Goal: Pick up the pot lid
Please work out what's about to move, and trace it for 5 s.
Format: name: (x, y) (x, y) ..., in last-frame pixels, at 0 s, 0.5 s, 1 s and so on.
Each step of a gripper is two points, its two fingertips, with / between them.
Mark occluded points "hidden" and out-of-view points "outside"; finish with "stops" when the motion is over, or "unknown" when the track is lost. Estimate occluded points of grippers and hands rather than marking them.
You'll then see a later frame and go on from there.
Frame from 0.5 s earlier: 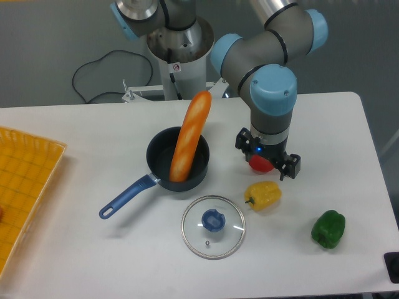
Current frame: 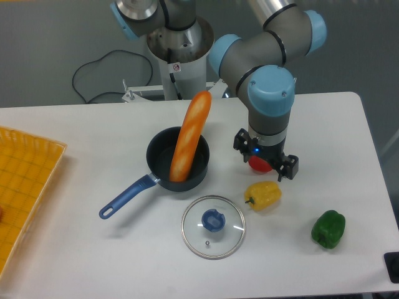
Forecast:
gripper: (281, 178)/(249, 160) (273, 185)/(240, 168) (268, 188)/(234, 174) (249, 188)/(216, 174) (242, 208)/(210, 193) (240, 223)/(208, 208) (226, 224)/(196, 208) (224, 226)/(194, 210) (224, 227)/(195, 211) (225, 228)/(195, 212) (223, 227)/(197, 213)

